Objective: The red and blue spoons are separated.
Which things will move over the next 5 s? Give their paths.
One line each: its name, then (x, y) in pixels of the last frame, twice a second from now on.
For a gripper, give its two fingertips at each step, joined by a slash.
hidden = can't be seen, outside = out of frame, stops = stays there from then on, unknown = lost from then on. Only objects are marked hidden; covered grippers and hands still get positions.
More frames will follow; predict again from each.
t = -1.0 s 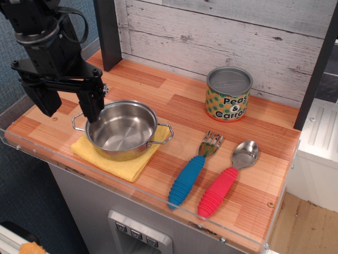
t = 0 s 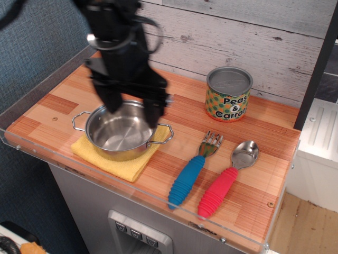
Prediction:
red-handled spoon: (228, 179) (228, 179) (228, 179) (228, 179) (228, 179) (228, 179) (232, 180) (226, 180) (204, 161) (154, 131) (105, 105)
black robot gripper: (114, 111)/(152, 126) (169, 127)/(207, 145) (206, 152)/(246, 173) (214, 163)/(252, 185) (215, 167)/(253, 188) (216, 170)/(254, 191) (225, 177)/(242, 189) (219, 176)/(235, 188) (201, 157)/(217, 168) (150, 128)/(166, 136) (101, 104)/(117, 111)

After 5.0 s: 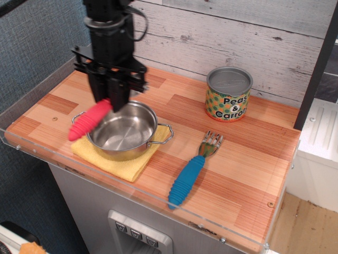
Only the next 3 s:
red-handled spoon: (105, 105) (75, 99) (71, 99) (72, 105) (73, 110) (75, 113) (74, 113)
black robot gripper: (101, 104)/(117, 111) (71, 98)/(86, 106) (67, 98)/(80, 105) (68, 104)/(81, 110) (70, 110)/(82, 115) (66, 109)/(86, 114) (58, 103)/(87, 112)

